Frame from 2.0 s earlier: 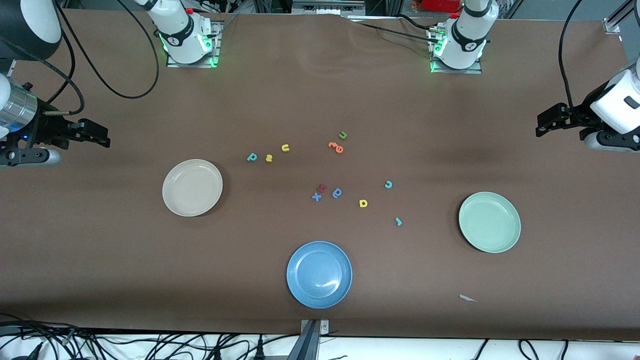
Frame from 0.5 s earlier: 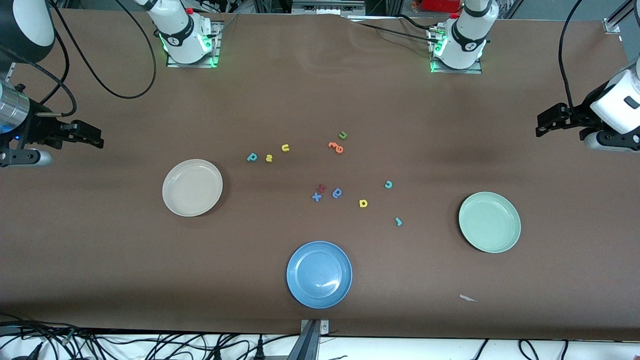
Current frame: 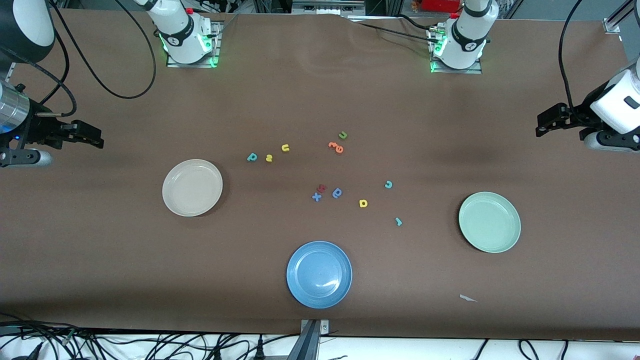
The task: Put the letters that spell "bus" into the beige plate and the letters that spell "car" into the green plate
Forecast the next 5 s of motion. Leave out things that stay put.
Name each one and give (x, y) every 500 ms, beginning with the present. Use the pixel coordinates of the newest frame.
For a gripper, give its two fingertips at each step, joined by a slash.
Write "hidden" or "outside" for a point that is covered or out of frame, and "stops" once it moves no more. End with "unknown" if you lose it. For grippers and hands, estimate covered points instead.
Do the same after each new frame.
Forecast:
robot's right gripper: (64, 146)/(101, 145) (64, 146)/(101, 145) (64, 146)/(101, 145) (64, 146)/(101, 145) (64, 146)/(101, 145) (64, 146)/(101, 145) (64, 146)/(101, 145) (64, 146)/(101, 145) (64, 146)/(101, 145) (66, 147)/(104, 146) (83, 156)/(119, 153)

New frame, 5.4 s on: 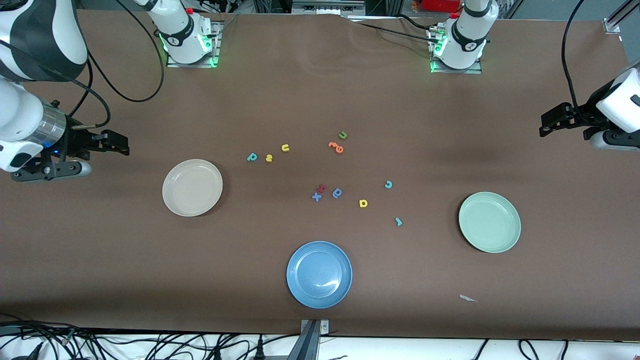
robot's left gripper: (542, 133)/(582, 135) (536, 139)/(576, 142) (483, 167)/(516, 172) (421, 192)/(450, 191) (389, 217)/(414, 210) (385, 229)/(408, 221) (387, 227)/(408, 220) (388, 226)/(404, 221) (391, 224)/(401, 221) (392, 223)/(397, 222) (409, 219)/(415, 218)
robot's right gripper: (92, 156)/(127, 152) (140, 159)/(174, 159) (193, 166)/(223, 168) (229, 169)/(256, 170) (233, 166)/(259, 166) (234, 161)/(259, 162) (239, 160)/(262, 160) (241, 160)/(261, 160) (250, 161)/(258, 161) (248, 160)/(255, 160) (234, 157)/(242, 156)

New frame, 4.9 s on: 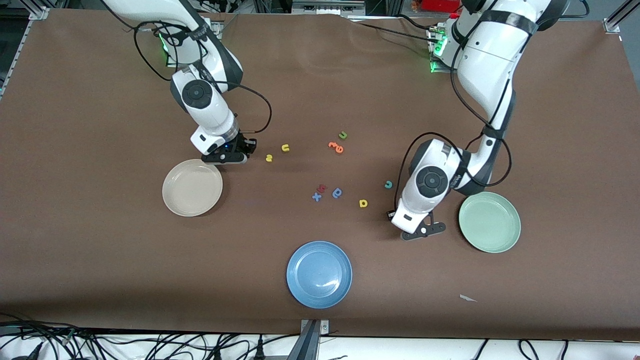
robot's left gripper: (400, 218)/(406, 217) (454, 224)/(459, 224) (484, 227)/(489, 228) (475, 214)/(494, 217) (407, 185)/(434, 185) (385, 181)/(411, 180) (379, 182)/(402, 183) (378, 182)/(394, 183) (380, 183)/(393, 184) (383, 184)/(390, 184) (398, 192)/(405, 193)
robot's right gripper: (239, 156)/(247, 156) (201, 168)/(209, 167) (183, 178)/(192, 175) (175, 180)/(195, 175) (203, 171)/(229, 166) (241, 153)/(266, 153) (250, 155)/(274, 156) (257, 156)/(281, 158) (258, 158)/(277, 159) (262, 160)/(273, 160) (263, 163)/(269, 163)

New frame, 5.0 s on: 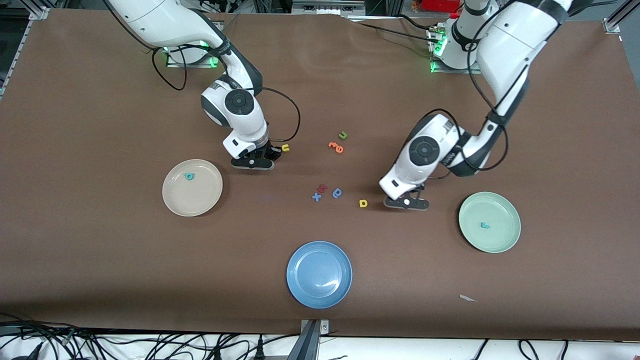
robot's left gripper: (394, 190)/(401, 191) (447, 208)/(455, 210) (488, 212)/(499, 216) (438, 207)/(467, 212) (377, 200)/(404, 197) (354, 206)/(379, 200) (356, 207)/(378, 201) (358, 205)/(373, 201) (359, 204)/(367, 202) (364, 208)/(371, 206) (423, 220)/(432, 220)
robot's right gripper: (263, 162)/(269, 163) (242, 168)/(249, 168) (196, 179)/(203, 178) (188, 177)/(207, 175) (231, 161)/(248, 162) (268, 149)/(285, 151) (274, 149)/(291, 152) (277, 150)/(290, 152) (280, 152)/(287, 153) (275, 156)/(282, 157) (241, 162)/(249, 163)

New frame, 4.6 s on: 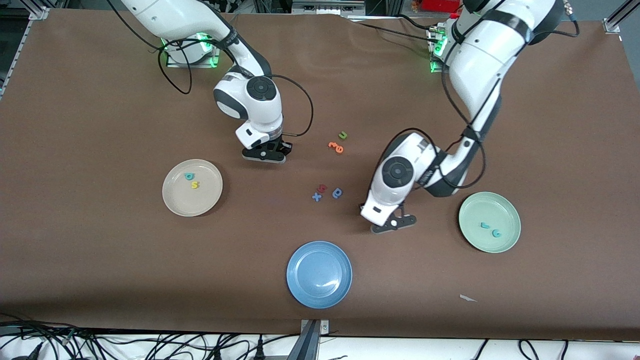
robot's left gripper: (374, 211)/(382, 209) (441, 224)/(450, 224) (487, 224)/(499, 227) (485, 221)/(515, 229) (491, 213)/(521, 218) (512, 173)/(546, 176) (535, 141)/(574, 145) (538, 139)/(578, 144) stops
robot's right gripper: (269, 158)/(276, 159) (225, 166)/(233, 166) (194, 177)/(203, 176) (196, 175)/(212, 174) (179, 170)/(199, 170) (150, 160)/(177, 159) (110, 154)/(138, 150) (84, 148)/(118, 142) (70, 148)/(110, 142) (60, 146)/(101, 141) (61, 144)/(101, 139)

